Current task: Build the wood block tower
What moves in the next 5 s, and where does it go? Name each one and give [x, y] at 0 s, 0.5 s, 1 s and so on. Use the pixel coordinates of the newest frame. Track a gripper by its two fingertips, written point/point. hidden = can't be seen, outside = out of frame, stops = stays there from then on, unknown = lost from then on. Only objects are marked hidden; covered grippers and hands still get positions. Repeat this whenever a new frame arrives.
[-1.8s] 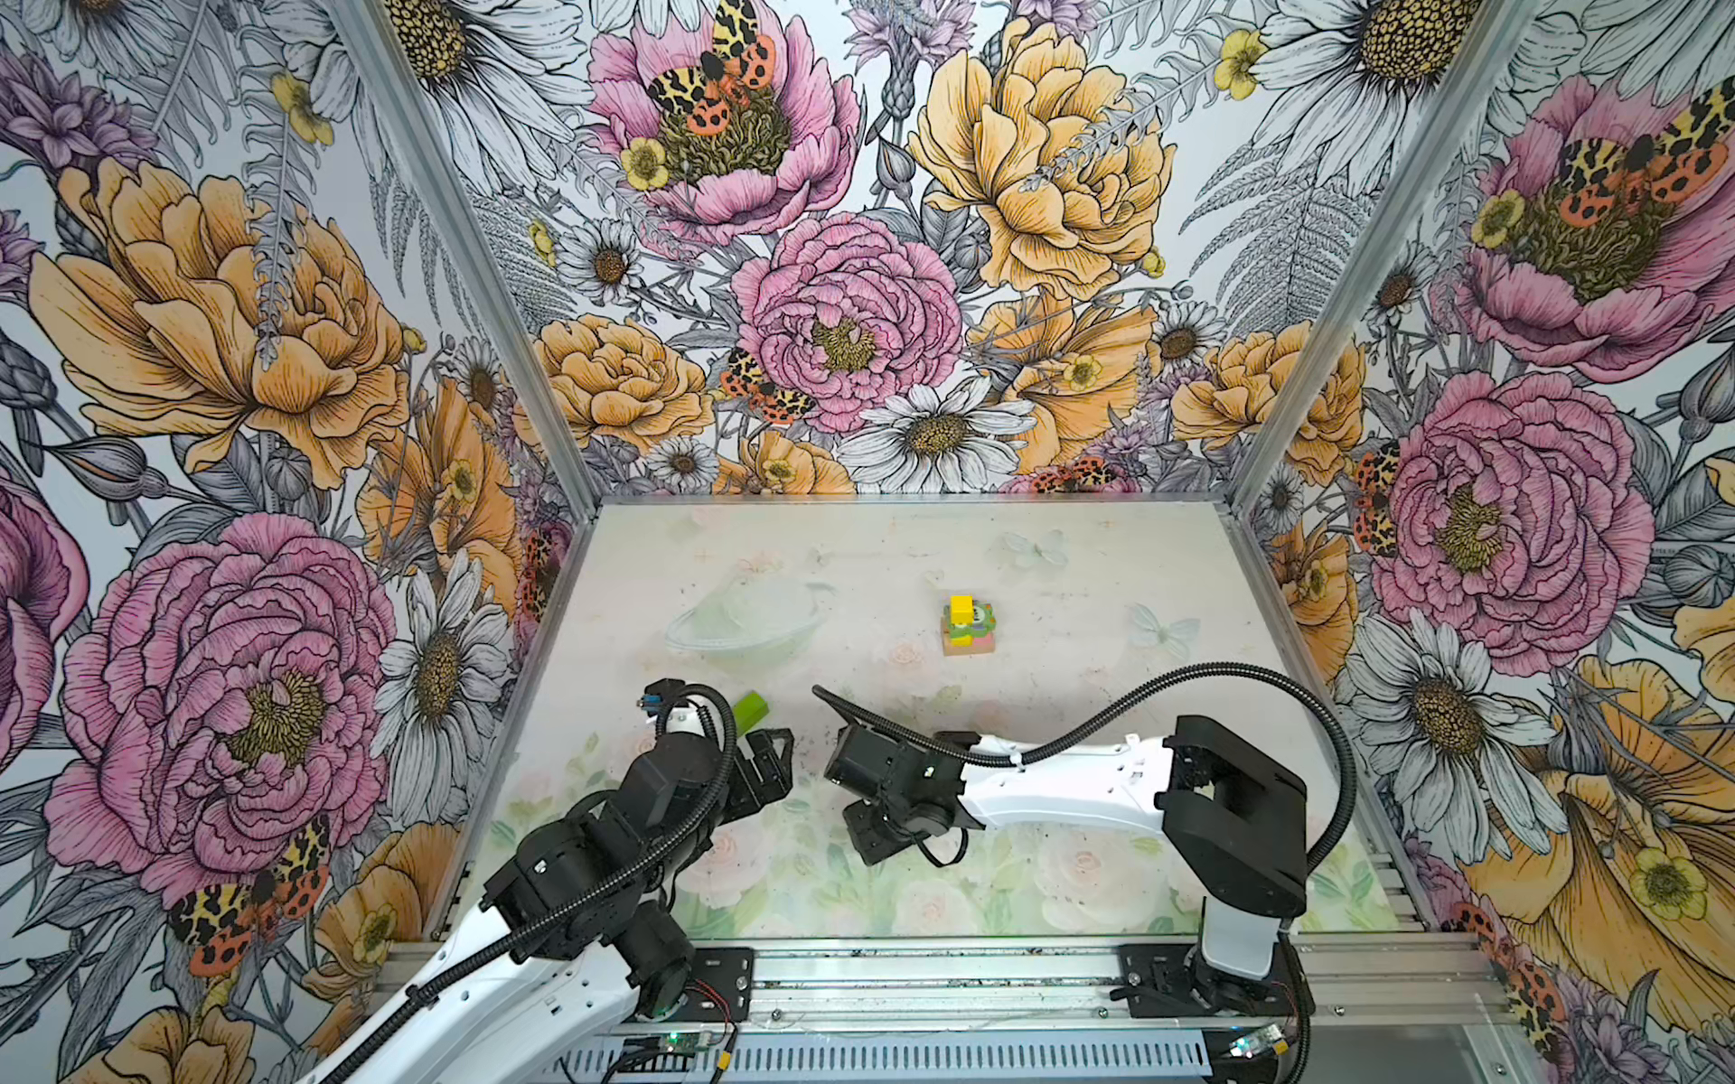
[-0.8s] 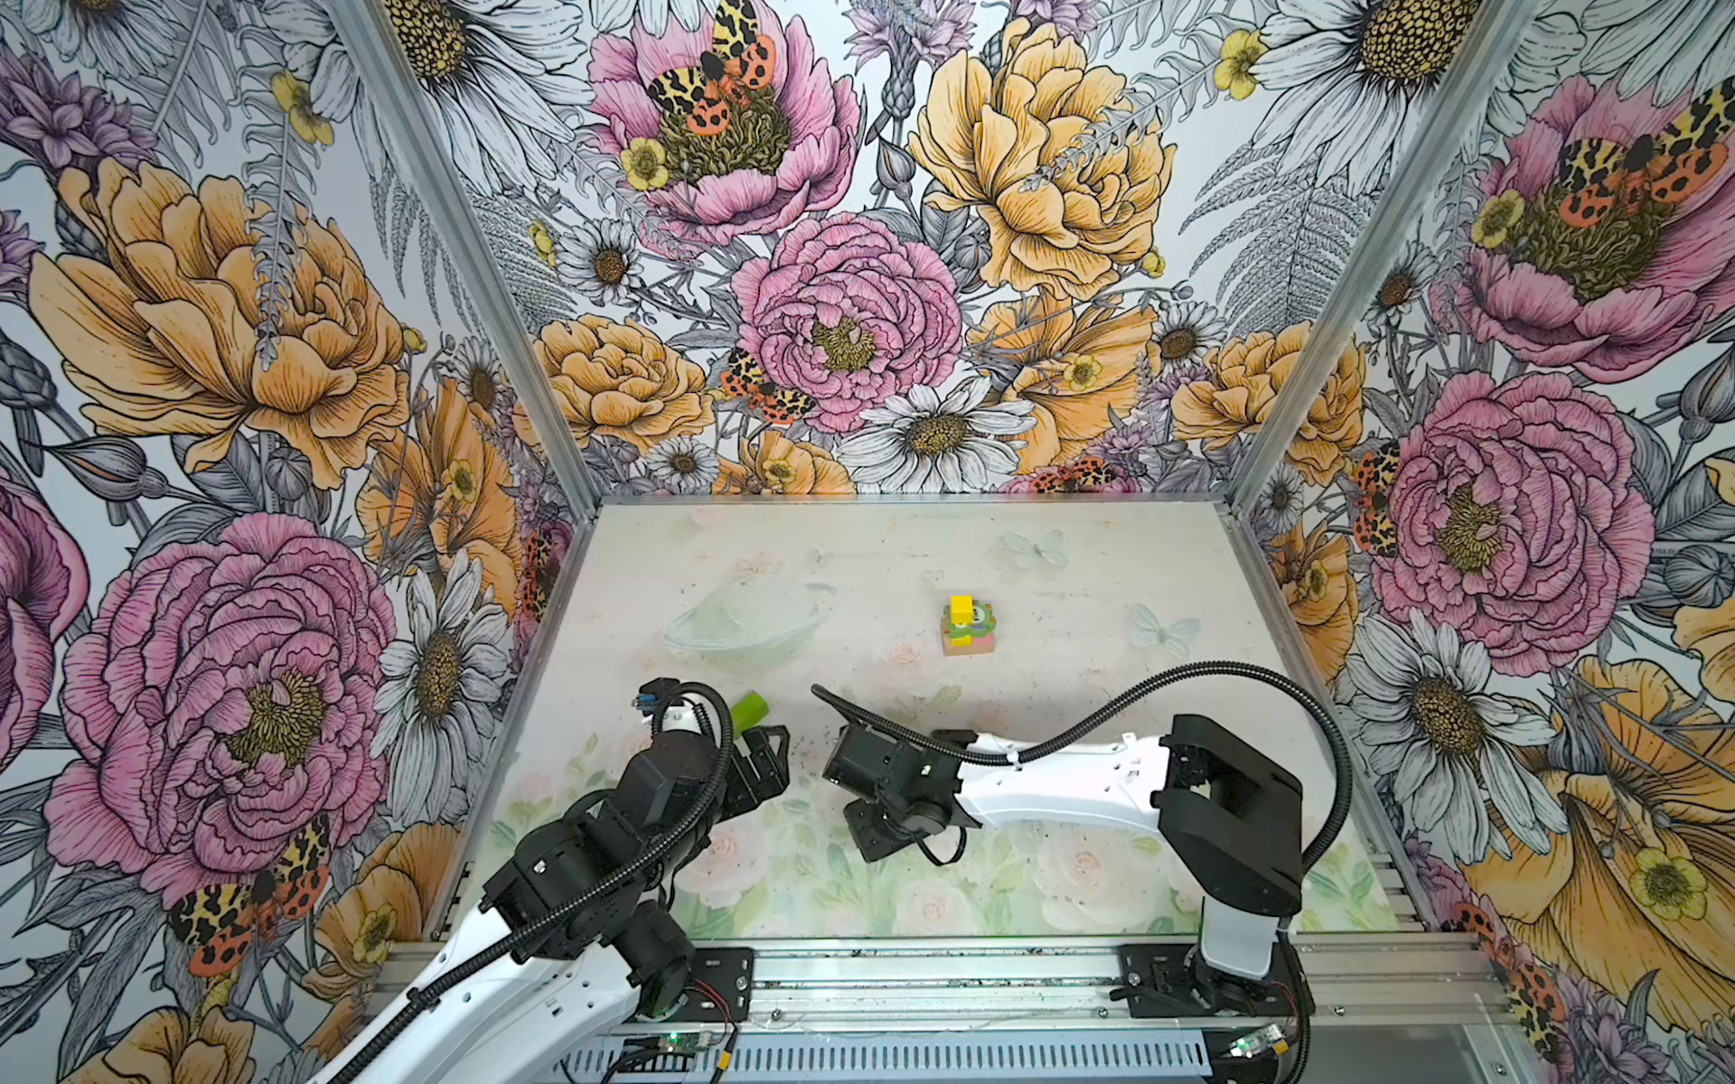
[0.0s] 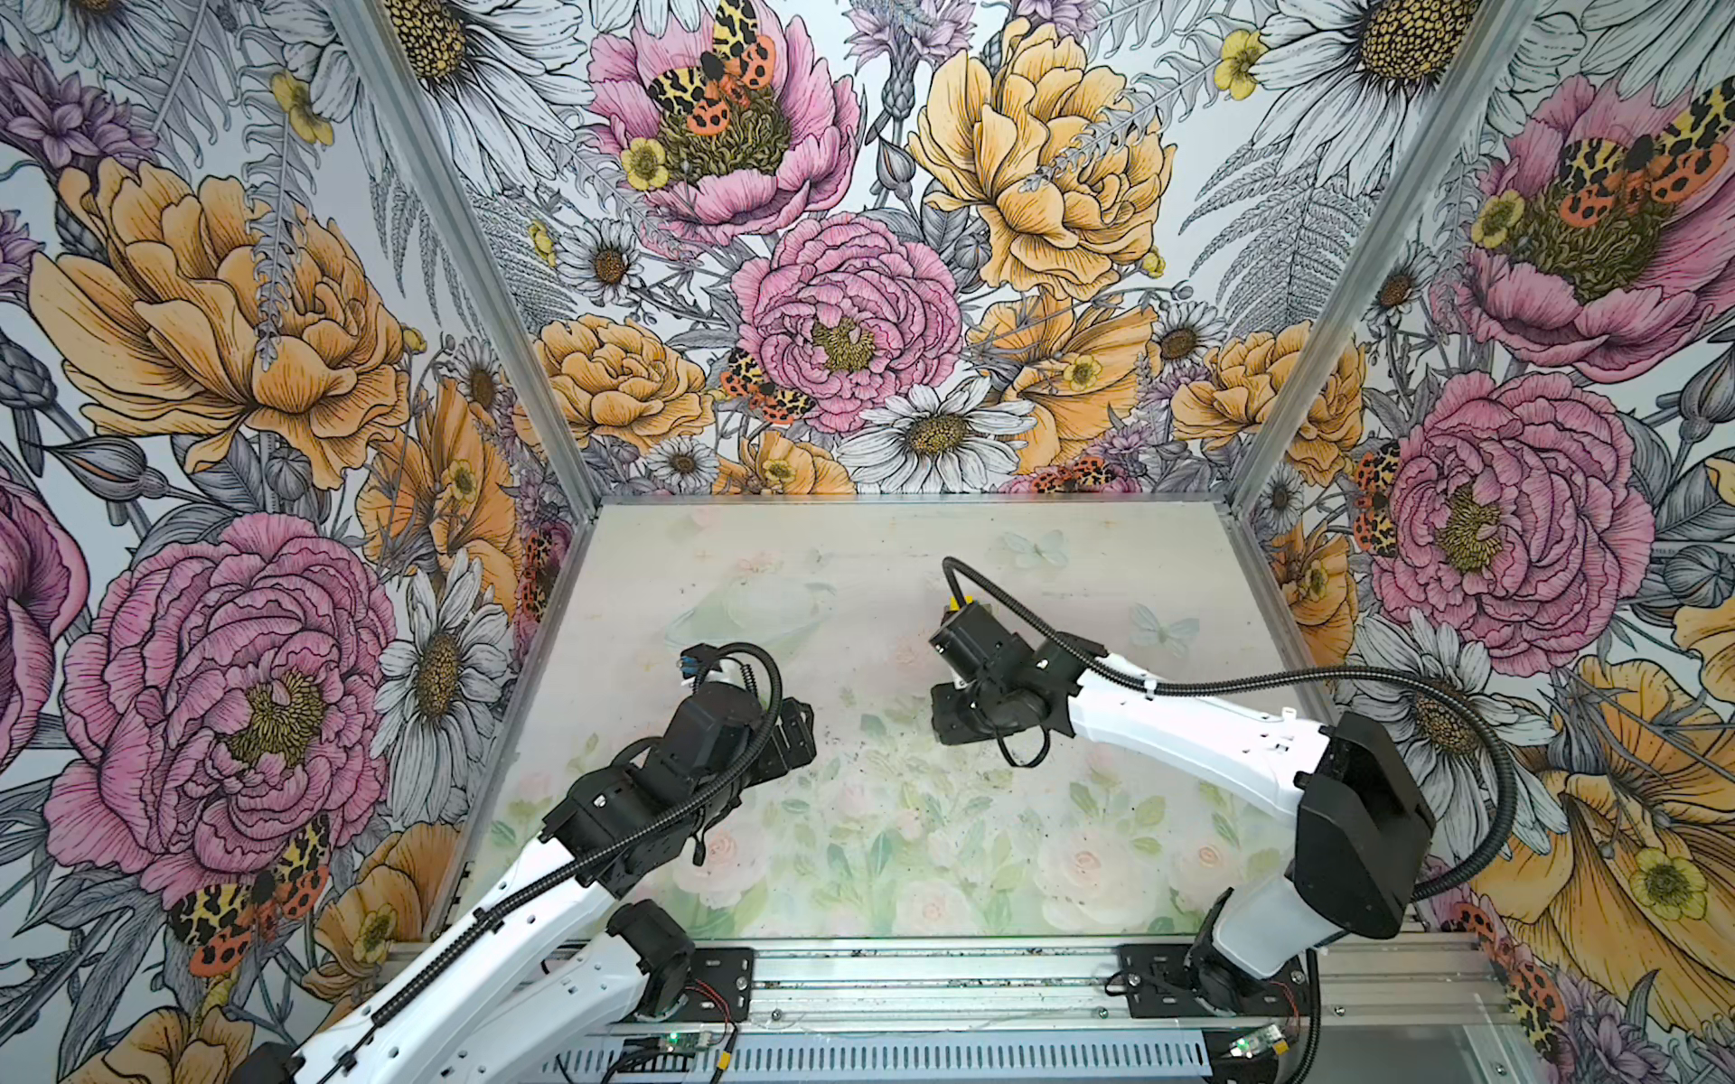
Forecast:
left gripper: [808, 713]/[778, 705] [829, 670]/[801, 656] [839, 648]/[812, 632] [842, 642]/[815, 625] [845, 636]/[818, 620] stops
right gripper: [943, 737]/[941, 702] [990, 654]/[993, 626] [999, 617]/[1002, 593] [994, 614]/[997, 589] [992, 611]/[994, 586] [988, 611]/[990, 586] [985, 612]/[987, 588] [983, 614]/[985, 590] [981, 615]/[984, 591] [980, 613]/[984, 590] [970, 607]/[980, 588]

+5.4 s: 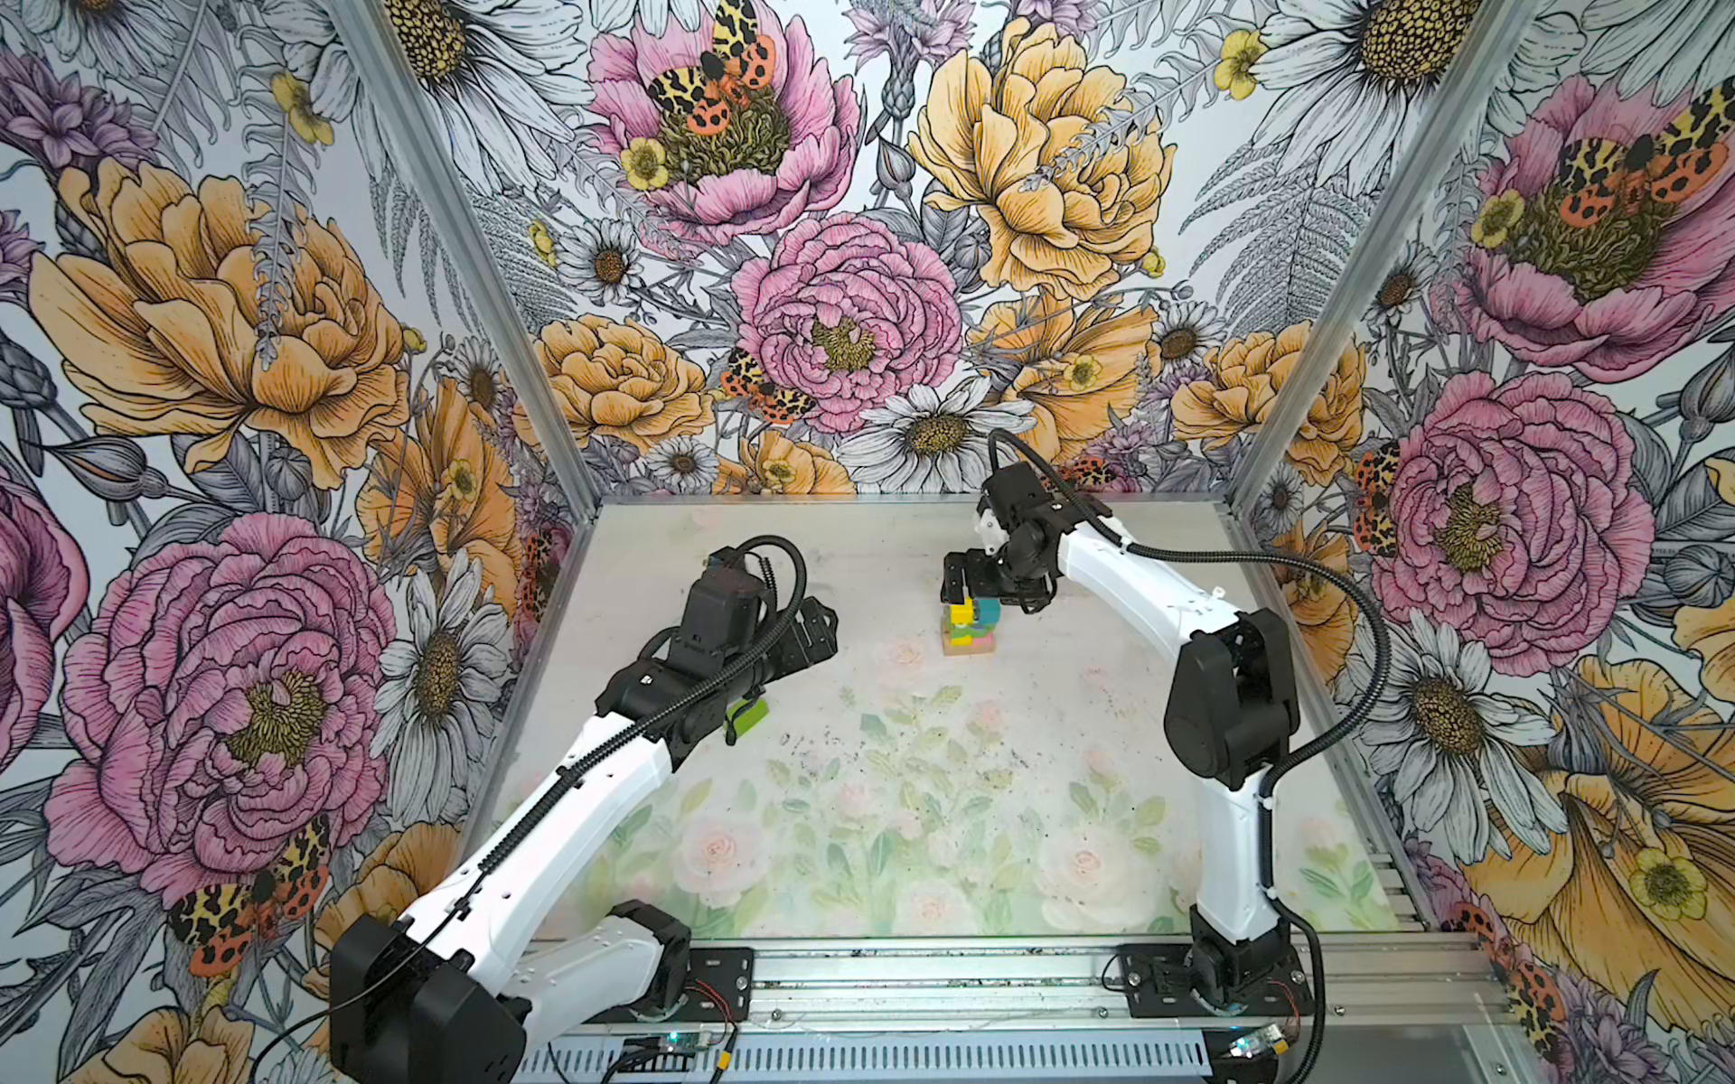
left gripper: [832, 621]/[805, 607] [821, 618]/[794, 604] [817, 618]/[790, 604] [816, 618]/[789, 604] [816, 618]/[789, 604] [816, 622]/[789, 609] [811, 625]/[784, 611] [794, 649]/[767, 634] [745, 686]/[717, 669] [698, 693]/[666, 676] [683, 705]/[645, 696]
right gripper: [951, 602]/[973, 588] [946, 604]/[968, 591] [948, 598]/[970, 585] [949, 599]/[971, 586] [947, 603]/[971, 591] [942, 606]/[968, 593] [941, 607]/[968, 595] [947, 595]/[972, 584] [924, 613]/[945, 600] [852, 676]/[872, 660] [794, 715]/[799, 691]

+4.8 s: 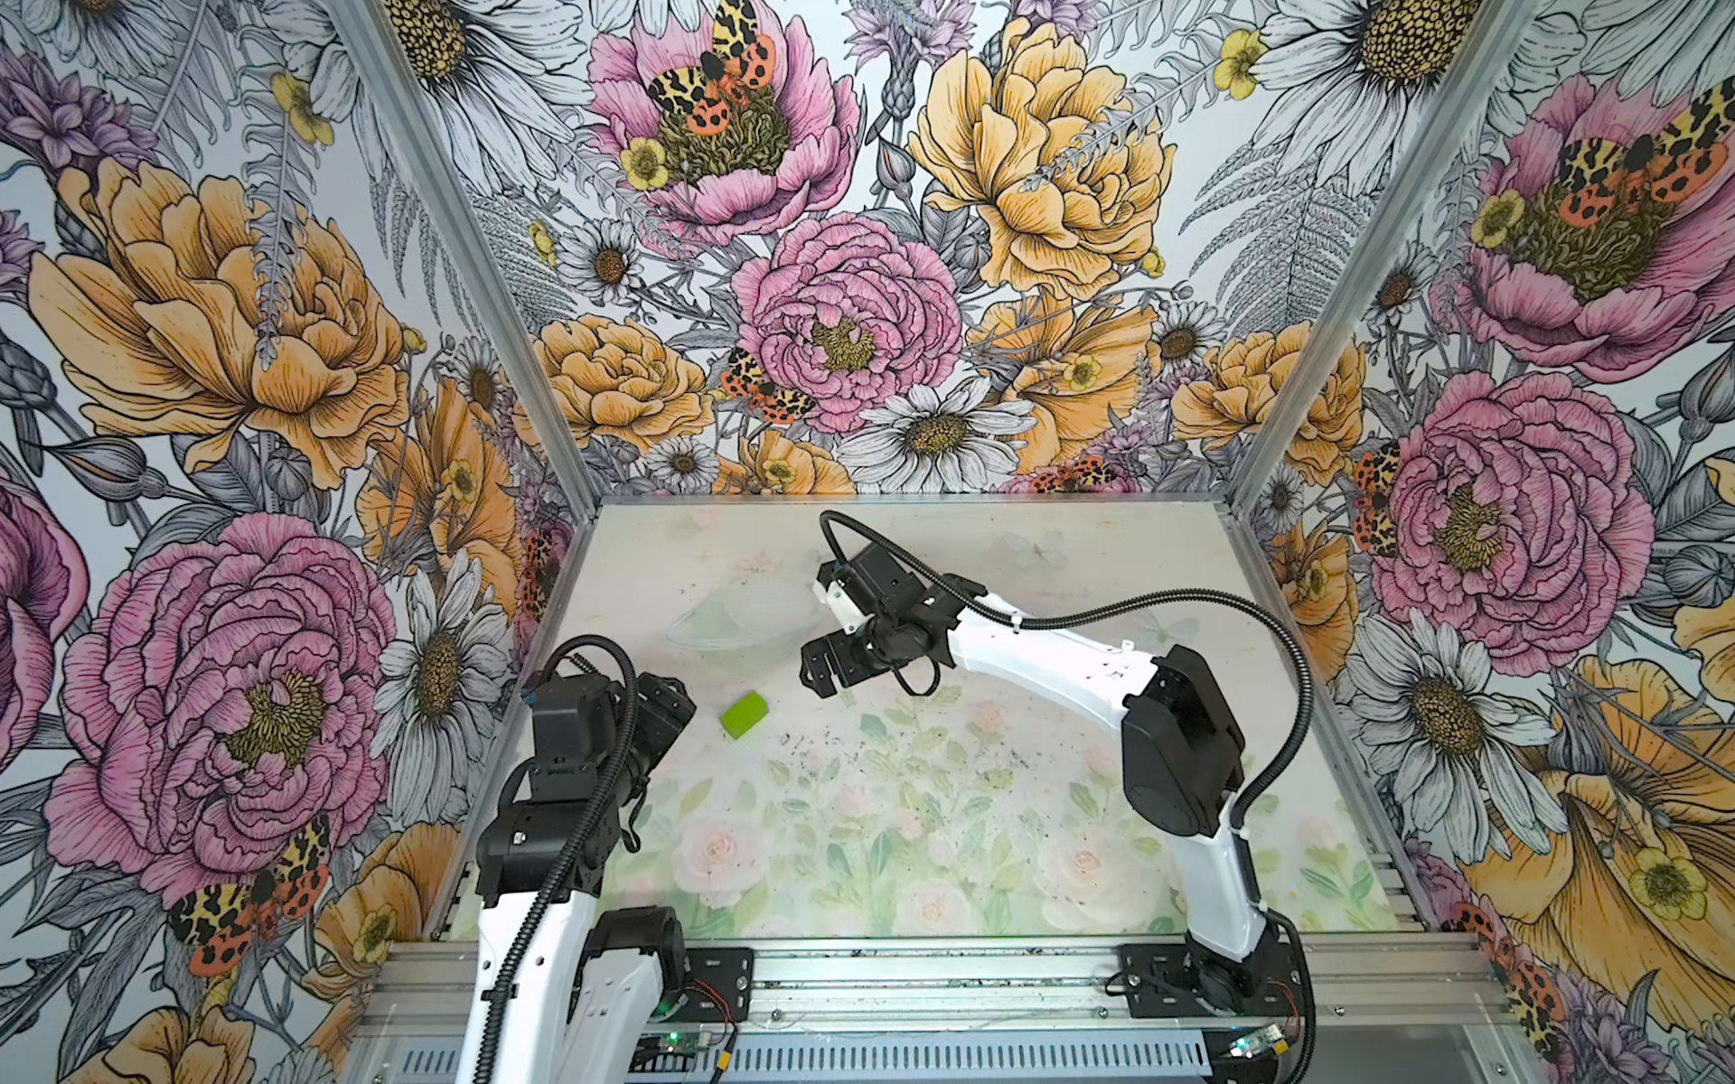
left gripper: [689, 696]/[653, 683] [675, 716]/[634, 713] [675, 721]/[634, 718] [675, 721]/[634, 718] [676, 720]/[635, 717] [691, 703]/[650, 698] [754, 688]/[716, 676] [827, 676]/[797, 658] [874, 673]/[849, 652] stops
right gripper: [816, 691]/[838, 675] [763, 748]/[747, 712] [743, 743]/[724, 708] [745, 745]/[726, 711] [749, 738]/[730, 705] [799, 674]/[782, 639] [866, 620]/[854, 583] [922, 603]/[915, 563] [951, 606]/[948, 568] stops

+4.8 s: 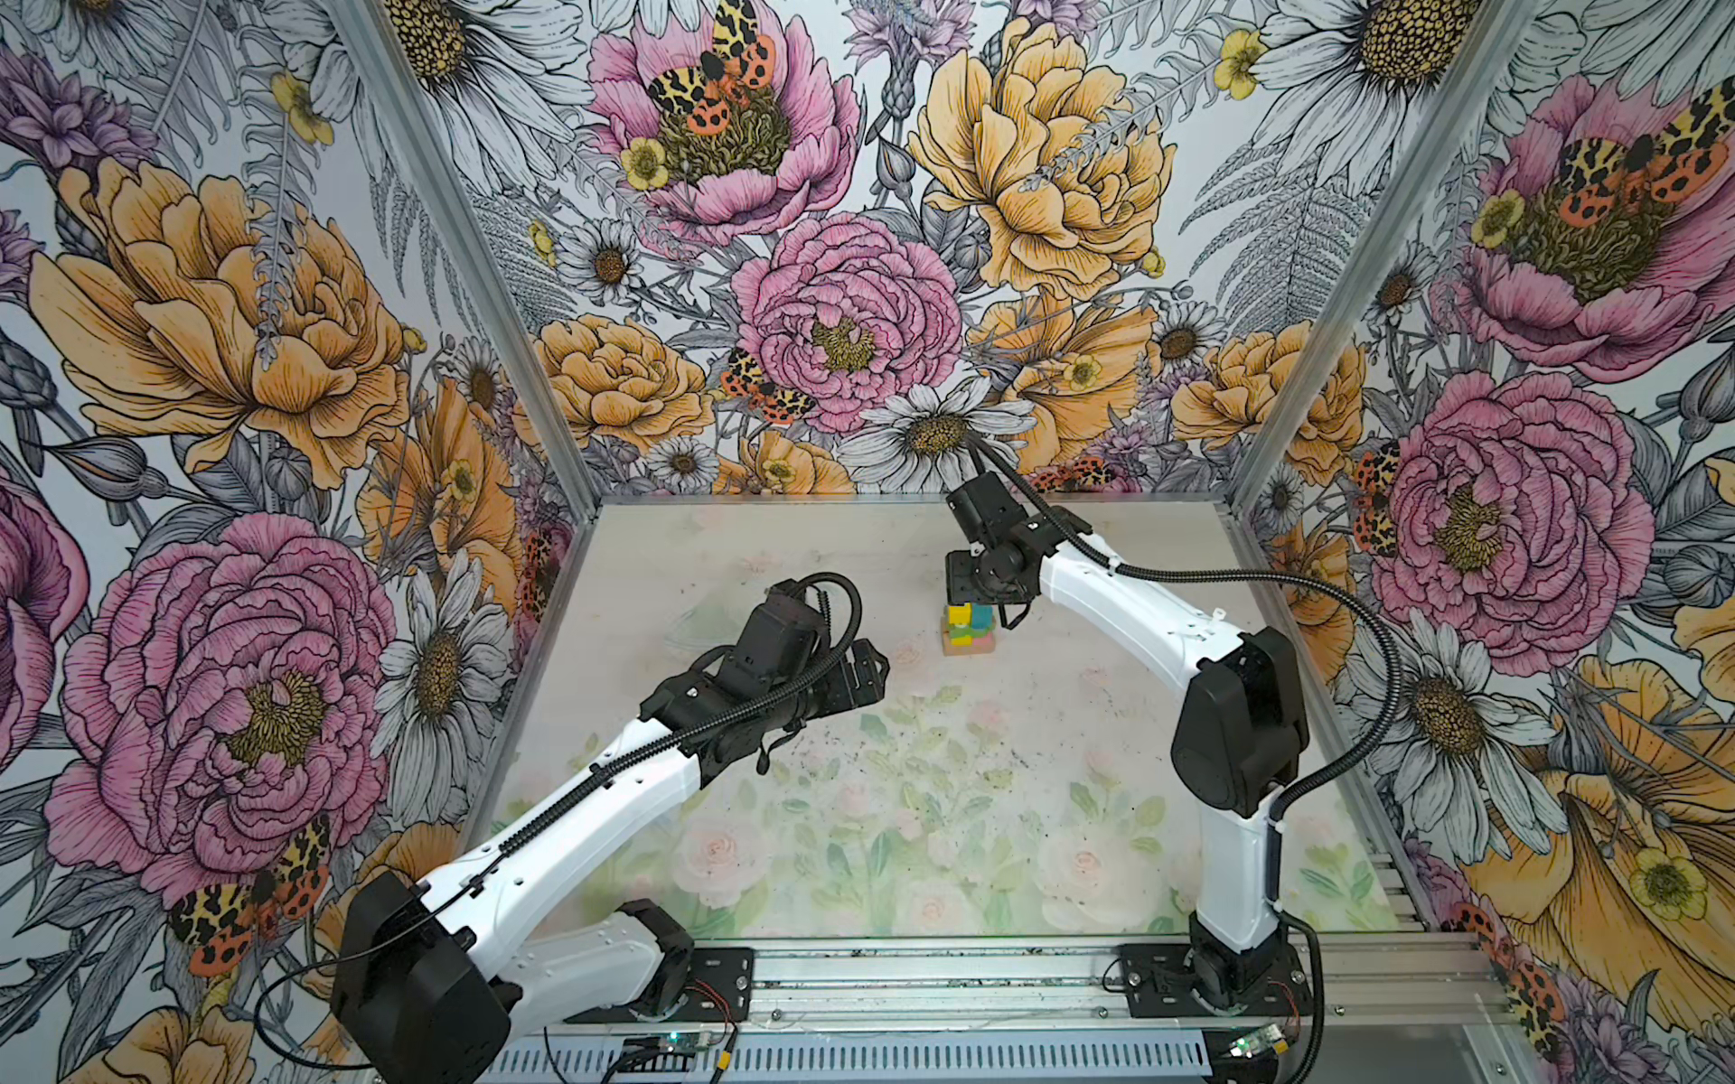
left gripper: [886, 669]/[862, 648] [884, 669]/[859, 648] [878, 667]/[854, 645] [876, 664]/[851, 642] [874, 664]/[849, 642] [873, 664]/[849, 642] [873, 664]/[849, 642] [863, 657]/[838, 637] [830, 630]/[802, 616] [762, 647]/[715, 635] [737, 655]/[642, 669]
right gripper: [960, 602]/[957, 566] [954, 607]/[954, 572] [957, 610]/[954, 575] [957, 610]/[954, 575] [955, 610]/[952, 575] [953, 610]/[951, 575] [949, 610]/[950, 573] [943, 603]/[946, 564] [948, 566]/[949, 522] [1126, 571]/[1142, 524] [1158, 663]/[1175, 624]

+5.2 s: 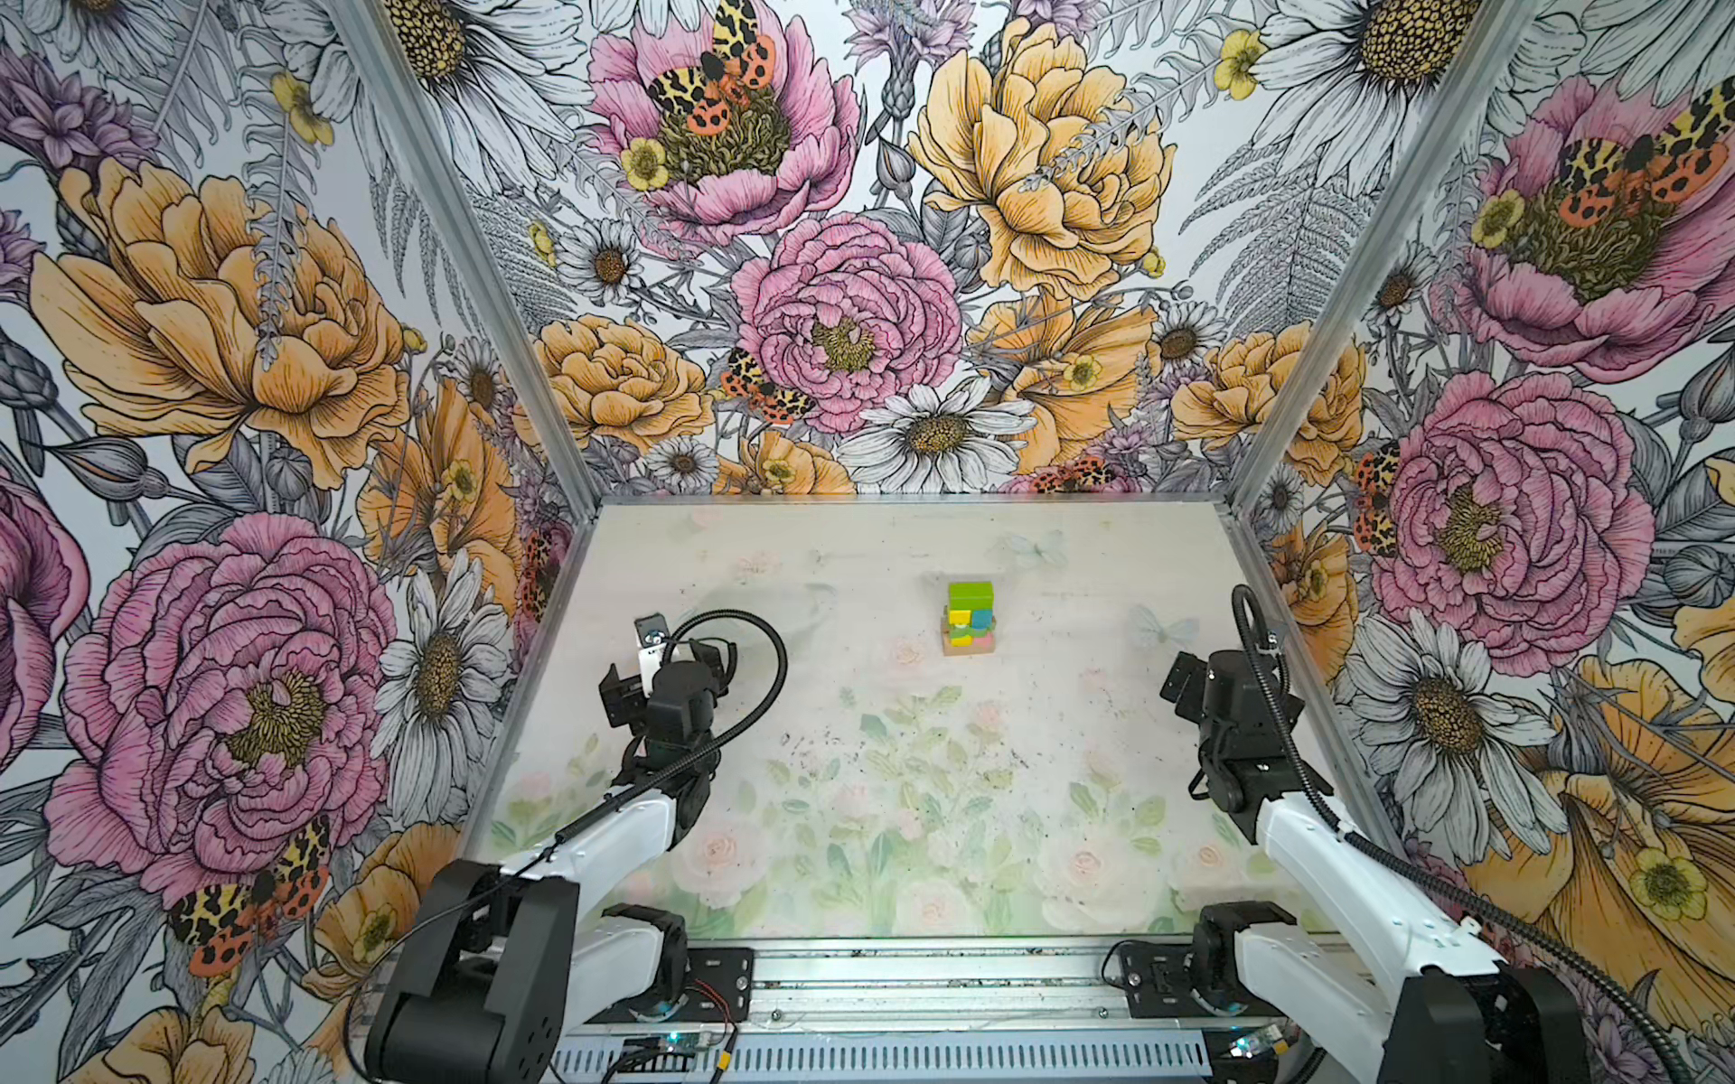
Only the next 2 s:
right gripper: [1171, 699]/[1187, 664] [1141, 684]/[1217, 661] [1125, 669]/[1201, 650] stops

